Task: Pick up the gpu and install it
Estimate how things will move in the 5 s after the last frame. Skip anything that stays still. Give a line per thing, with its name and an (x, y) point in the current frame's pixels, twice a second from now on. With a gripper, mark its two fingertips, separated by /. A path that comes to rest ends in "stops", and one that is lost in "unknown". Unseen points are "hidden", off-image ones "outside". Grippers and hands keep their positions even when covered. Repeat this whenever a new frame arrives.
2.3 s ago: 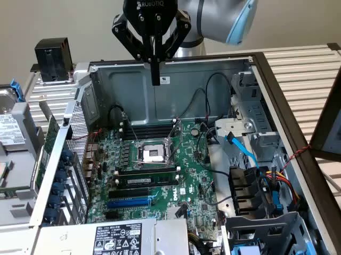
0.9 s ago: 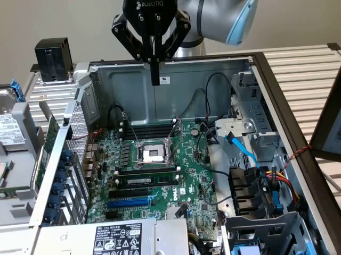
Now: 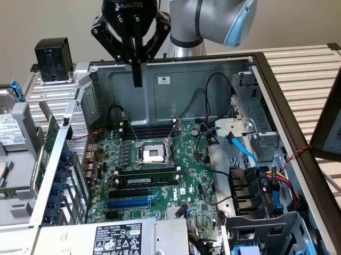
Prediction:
black two-finger gripper: (136, 87)/(140, 87) (124, 88)/(128, 87) (112, 89)/(115, 88) (99, 90)/(103, 89) (86, 92)/(90, 91) (74, 93)/(78, 92) (61, 95)/(65, 94) (50, 99)/(54, 98) (39, 103)/(43, 102) (29, 107)/(33, 106) (18, 111)/(22, 110)

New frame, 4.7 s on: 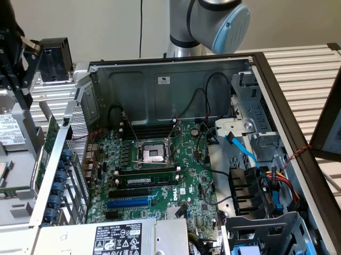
black two-finger gripper: (25, 109)/(28, 108) (14, 113)/(18, 112) (12, 113)/(16, 112) (11, 113)/(15, 112) (11, 113)/(15, 112) (8, 115)/(17, 114) (5, 117)/(20, 115) (2, 119)/(22, 116) (0, 121)/(21, 119) (0, 124)/(21, 121) (2, 125)/(24, 121)

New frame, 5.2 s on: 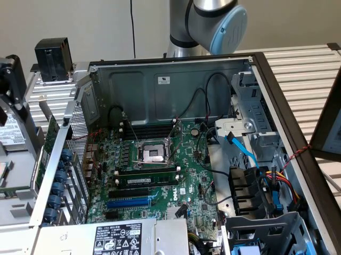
black two-finger gripper: (3, 125)/(25, 122) (4, 133)/(25, 129) (6, 139)/(28, 135) (10, 143)/(32, 140) (13, 147)/(34, 143) (14, 150)/(36, 146) (18, 155)/(39, 151) (21, 157)/(41, 153) (23, 158)/(44, 155) stops

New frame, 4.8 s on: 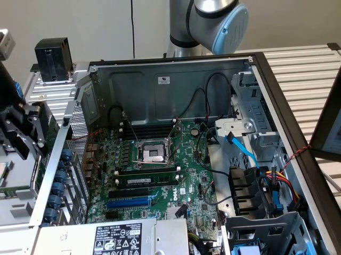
black two-finger gripper: (25, 159)/(45, 156) (26, 161)/(46, 157) (28, 162)/(47, 158) (29, 163)/(47, 159) (31, 164)/(48, 160) (32, 165)/(48, 161) (33, 166)/(48, 162) stops

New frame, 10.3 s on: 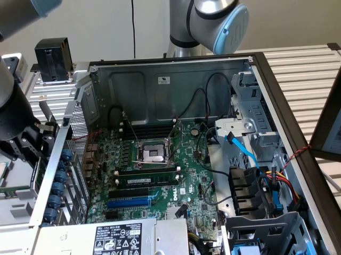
green graphics card: (44, 153) (44, 153) (44, 153) (44, 153) (44, 151) (41, 143) (37, 135) (34, 126) (30, 115) (26, 103) (21, 90)
black two-finger gripper: (35, 168)/(49, 165) (37, 168)/(48, 165) (39, 167)/(47, 165) (39, 167)/(47, 165) (38, 165)/(47, 163) (36, 159)/(45, 157) (33, 152)/(42, 150) (29, 143)/(38, 141) (25, 132)/(34, 131) (21, 121)/(31, 120) (17, 109)/(27, 108)

